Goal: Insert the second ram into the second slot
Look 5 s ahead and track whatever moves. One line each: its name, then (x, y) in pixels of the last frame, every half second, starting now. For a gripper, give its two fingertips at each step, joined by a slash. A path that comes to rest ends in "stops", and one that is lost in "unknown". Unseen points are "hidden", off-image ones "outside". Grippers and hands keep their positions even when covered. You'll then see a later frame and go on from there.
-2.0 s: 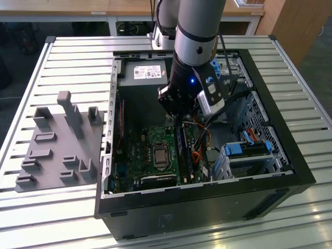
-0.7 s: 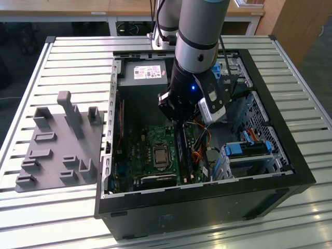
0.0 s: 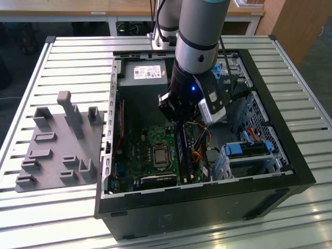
black RAM stick: (178, 135) (179, 136) (179, 136) (179, 136) (179, 137) (179, 138) (179, 139) (179, 140) (179, 141) stops

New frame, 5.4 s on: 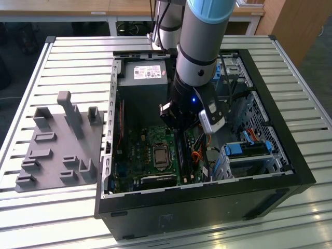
black RAM stick: (179, 144) (179, 145) (179, 146) (179, 147) (182, 148) (182, 149) (182, 150) stops
gripper: (177, 149)/(175, 149) (177, 151)/(175, 151) (177, 151)/(175, 151) (177, 152)/(175, 152) (179, 153)/(177, 153) (180, 154)/(178, 154) stops

